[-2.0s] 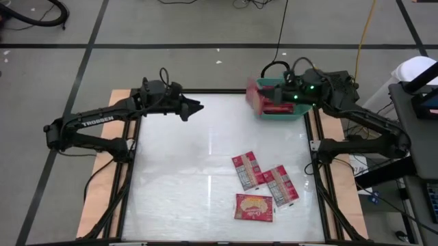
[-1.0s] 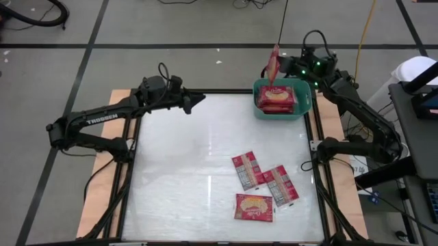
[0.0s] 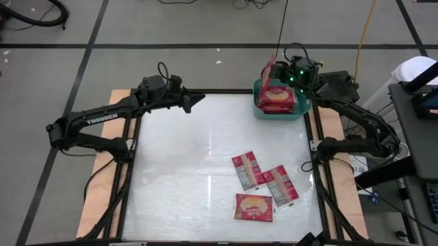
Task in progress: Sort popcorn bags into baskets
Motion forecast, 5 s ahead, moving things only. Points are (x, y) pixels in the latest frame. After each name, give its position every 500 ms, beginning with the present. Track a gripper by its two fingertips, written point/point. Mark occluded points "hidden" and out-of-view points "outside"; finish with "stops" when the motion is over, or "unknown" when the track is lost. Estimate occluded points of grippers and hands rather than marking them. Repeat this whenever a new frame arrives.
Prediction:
red popcorn bag: (268, 74) (270, 78) (267, 81) (269, 84) (273, 86) (276, 90) (278, 93) stops
robot's left gripper: (203, 93)/(205, 96) (203, 94)/(205, 96) (203, 93)/(205, 96) (203, 94)/(205, 96) (203, 95)/(206, 97) (203, 95)/(206, 97) (203, 95)/(206, 97) (203, 96)/(205, 99) (200, 111)/(203, 114) (202, 132)/(204, 136) (207, 153)/(210, 157)
robot's right gripper: (272, 65)/(272, 65) (272, 71)/(272, 71) (272, 68)/(272, 68) (273, 75)/(273, 75) (283, 77)/(283, 77) (289, 83)/(289, 83) (292, 84)/(297, 84) (279, 90)/(284, 89) (257, 126)/(261, 126) (242, 147)/(245, 145) (240, 158)/(241, 151)

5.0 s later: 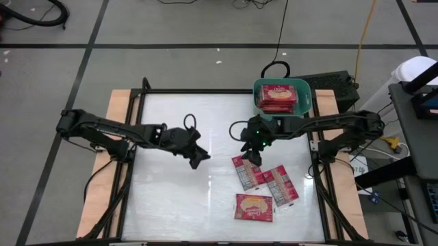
red popcorn bag: (248, 171) (248, 171) (247, 172) (244, 169) (241, 160) (242, 154) (242, 148) (239, 145) (232, 139) (219, 126) (214, 126)
robot's left gripper: (207, 153)/(210, 157) (205, 167)/(208, 171) (204, 165)/(207, 169) (206, 139)/(210, 143) (222, 145)/(227, 148) (222, 148)/(231, 154) (230, 149)/(235, 154) (234, 143)/(238, 147) (233, 140)/(234, 141) (212, 126)/(213, 127) (203, 126)/(203, 127)
robot's right gripper: (240, 158)/(241, 151) (241, 158)/(240, 150) (242, 164)/(240, 157) (237, 156)/(237, 156) (235, 142)/(235, 142) (239, 139)/(239, 139) (239, 136)/(239, 136) (236, 134)/(236, 134) (238, 132)/(238, 132) (241, 122)/(244, 125) (226, 119)/(227, 126)

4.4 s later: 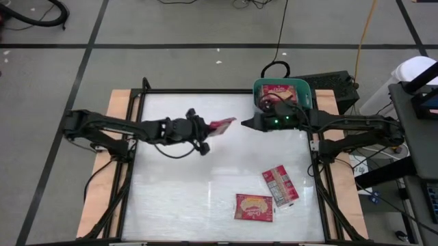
red popcorn bag: (220, 126) (215, 126) (211, 126) (207, 125) (209, 127) (209, 123) (210, 118) (221, 118) (240, 121) (245, 118) (245, 114)
robot's left gripper: (216, 128)/(217, 129) (203, 125)/(204, 127) (202, 126)/(202, 127) (202, 125)/(202, 126) (203, 129)/(203, 130) (207, 125)/(207, 129) (191, 123)/(196, 136) (181, 115)/(187, 121) (200, 103)/(204, 105) (227, 111)/(227, 113) (232, 115)/(232, 117)
robot's right gripper: (242, 123)/(244, 123) (231, 115)/(232, 122) (216, 125)/(216, 133) (213, 125)/(213, 133) (214, 122)/(214, 130) (214, 122)/(214, 124) (213, 118)/(213, 118) (229, 117)/(229, 117) (250, 116)/(250, 116) (255, 115)/(255, 115) (255, 111)/(255, 111)

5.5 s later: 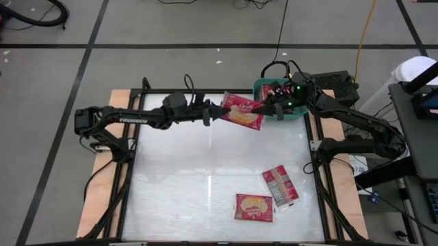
red popcorn bag: (242, 111) (241, 104) (239, 90) (240, 92) (239, 92) (238, 93) (239, 94) (241, 91) (256, 84) (270, 77) (274, 83)
robot's left gripper: (231, 109)/(231, 109) (230, 105)/(230, 105) (225, 89)/(225, 89) (227, 95)/(227, 95) (226, 95)/(227, 95) (226, 95)/(227, 95) (226, 96)/(227, 96) (226, 95)/(226, 96) (223, 95)/(226, 95) (225, 114)/(229, 115) (226, 121)/(228, 122)
robot's right gripper: (252, 111)/(252, 111) (252, 108)/(252, 107) (260, 103)/(259, 101) (258, 98)/(258, 96) (254, 95)/(254, 95) (255, 96)/(254, 96) (254, 98)/(253, 97) (252, 96)/(252, 96) (266, 81)/(266, 81) (282, 78)/(282, 78) (280, 78)/(280, 78)

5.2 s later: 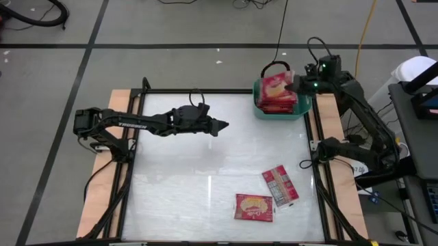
robot's left gripper: (226, 123)/(229, 124) (226, 125)/(228, 126) (226, 128)/(228, 130) (224, 133)/(225, 134) (223, 133)/(225, 134) (221, 136)/(223, 137) (219, 150)/(219, 153) (213, 169)/(213, 173) (214, 162)/(215, 166) (214, 162)/(216, 166) (214, 160)/(217, 163)
robot's right gripper: (284, 86)/(284, 86) (289, 86)/(289, 86) (284, 82)/(284, 82) (291, 83)/(293, 83) (291, 85)/(297, 86) (279, 87)/(283, 87) (271, 138)/(275, 137) (280, 176)/(286, 174) (292, 196)/(299, 190) (292, 201)/(300, 193) (289, 197)/(290, 196)

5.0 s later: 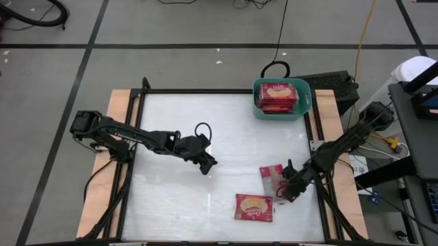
red popcorn bag: (275, 183) (259, 177) (259, 177) (257, 177) (253, 178) (250, 178) (250, 177) (254, 178) (252, 170) (246, 156) (238, 140)
robot's left gripper: (214, 160)/(217, 163) (217, 155)/(220, 158) (223, 155)/(224, 160) (227, 158)/(229, 163) (231, 164)/(232, 169) (228, 159)/(228, 170) (231, 160)/(231, 169) (237, 166)/(237, 172) (241, 165)/(241, 165) (231, 150)/(231, 150) (229, 133)/(229, 133)
robot's right gripper: (289, 197)/(290, 196) (261, 181)/(261, 181) (261, 163)/(262, 163) (260, 167)/(267, 168) (246, 161)/(251, 163) (245, 162)/(249, 164) (250, 160)/(254, 163) (253, 162)/(257, 164) (252, 160)/(256, 162) (251, 148)/(254, 145) (246, 147)/(248, 139)

